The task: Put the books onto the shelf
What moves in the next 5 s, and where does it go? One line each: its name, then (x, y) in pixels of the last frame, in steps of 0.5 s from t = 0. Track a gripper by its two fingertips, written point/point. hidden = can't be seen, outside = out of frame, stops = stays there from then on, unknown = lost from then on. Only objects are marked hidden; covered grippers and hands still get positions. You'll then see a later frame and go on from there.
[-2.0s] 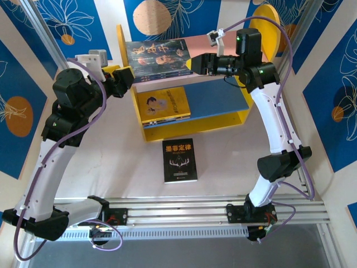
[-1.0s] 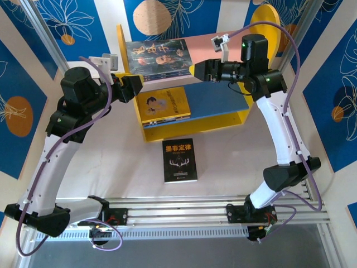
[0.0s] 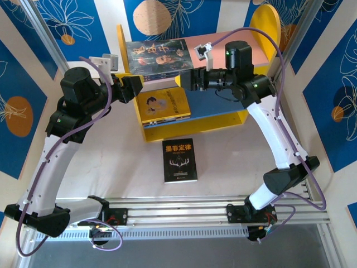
robot's left gripper: (132, 75)/(142, 77) (131, 75)/(141, 77) (128, 75)/(138, 78) (128, 76)/(138, 78) (128, 76)/(138, 78) (127, 76)/(138, 78) (126, 77)/(136, 79) (111, 111)/(123, 111) (126, 154)/(135, 151) (138, 164)/(147, 160) (153, 161)/(161, 158)
robot's right gripper: (175, 80)/(182, 77) (158, 86)/(166, 82) (149, 85)/(159, 80) (147, 82)/(157, 77) (147, 81)/(157, 75) (146, 81)/(156, 75) (146, 81)/(156, 75) (195, 92)/(206, 88) (200, 134)/(210, 134) (190, 148)/(199, 148) (188, 154)/(198, 153)

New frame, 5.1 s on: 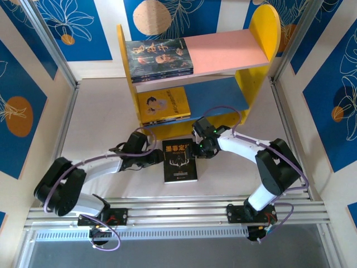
black book with antler cover: (180, 160) (179, 160) (179, 160) (174, 160) (173, 160) (173, 159) (172, 158) (171, 157) (171, 157) (174, 141) (177, 94)
robot's left gripper: (156, 161)/(164, 158) (160, 162)/(168, 160) (160, 162)/(168, 160) (160, 162)/(168, 160) (160, 162)/(168, 159) (162, 161)/(168, 159) (165, 161)/(169, 159) (165, 160)/(169, 159) (166, 159)/(168, 158) (171, 149)/(173, 150) (167, 95)/(169, 97)
robot's right gripper: (189, 156)/(198, 156) (185, 162)/(195, 162) (186, 163)/(195, 163) (184, 163)/(188, 163) (183, 163)/(187, 163) (183, 163)/(186, 163) (179, 162)/(184, 163) (178, 162)/(185, 162) (177, 161)/(186, 162) (193, 152)/(203, 152) (208, 120)/(219, 120)

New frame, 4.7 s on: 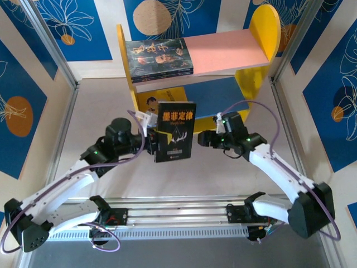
black book with antler cover: (175, 131) (179, 69) (180, 16) (180, 4) (186, 6) (188, 8) (187, 10) (189, 16) (190, 32) (185, 47) (183, 53)
robot's left gripper: (169, 135)/(171, 136) (172, 64)/(175, 67) (179, 13)/(182, 14) (174, 0)/(176, 1) (180, 6)/(182, 7) (180, 5)/(181, 5) (180, 5)/(181, 5) (166, 29)/(172, 30) (141, 47)/(147, 50) (136, 57)/(142, 62) (139, 60)/(146, 64)
robot's right gripper: (199, 139)/(210, 140) (212, 106)/(224, 105) (211, 65)/(221, 63) (204, 43)/(210, 43) (203, 36)/(205, 33) (199, 31)/(199, 29) (199, 28)/(199, 28) (205, 37)/(205, 37) (210, 54)/(210, 53) (208, 69)/(208, 68) (207, 74)/(207, 73)

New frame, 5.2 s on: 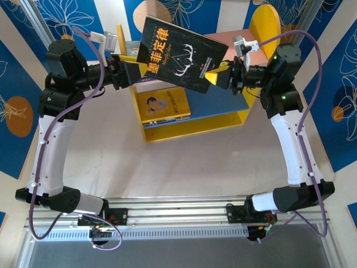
black book with antler cover: (182, 54) (173, 60) (173, 61) (158, 46) (161, 32) (163, 26) (163, 28) (161, 34) (162, 38) (159, 43) (158, 44)
robot's left gripper: (140, 61)/(146, 66) (143, 60)/(146, 64) (145, 62)/(146, 63) (133, 51)/(134, 52) (137, 40)/(138, 40) (139, 35)/(140, 34) (140, 35)/(141, 34) (123, 42)/(126, 42) (104, 45)/(109, 45) (108, 50)/(113, 50) (108, 50)/(113, 50)
robot's right gripper: (206, 74)/(206, 72) (199, 76)/(199, 75) (199, 76)/(199, 75) (200, 66)/(203, 58) (203, 41)/(207, 39) (195, 39)/(197, 39) (194, 38)/(195, 38) (193, 43)/(193, 44) (189, 47)/(190, 48) (185, 50)/(185, 50) (184, 51)/(185, 52)

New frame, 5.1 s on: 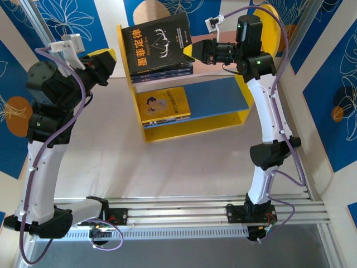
black book with antler cover: (158, 44) (158, 46) (158, 47) (158, 49) (158, 52) (158, 52) stops
robot's left gripper: (108, 50)/(113, 50) (108, 50)/(113, 50) (108, 50)/(113, 50) (109, 50)/(114, 50) (110, 50)/(114, 50) (110, 50)/(114, 50) (110, 50)/(114, 50) (116, 58)/(120, 58) (123, 61)/(126, 61) stops
robot's right gripper: (184, 51)/(185, 52) (183, 54)/(184, 54) (182, 54)/(184, 55) (181, 53)/(184, 54) (180, 52)/(185, 53) (179, 55)/(186, 54) (181, 56)/(191, 54) (188, 60)/(199, 59) (190, 59)/(198, 57) (187, 63)/(195, 62) (185, 64)/(193, 63)

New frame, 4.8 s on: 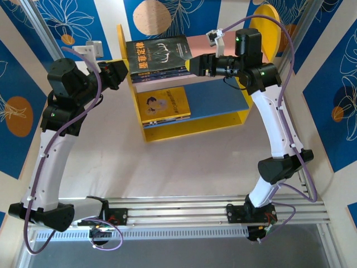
robot's right gripper: (186, 64)/(193, 62) (186, 63)/(194, 61) (185, 54)/(194, 52) (183, 56)/(191, 55) (182, 55)/(189, 54) (182, 56)/(189, 54) (184, 56)/(192, 55) (189, 66)/(197, 63) (191, 69)/(198, 66) (188, 71)/(195, 68) (188, 71)/(195, 67)

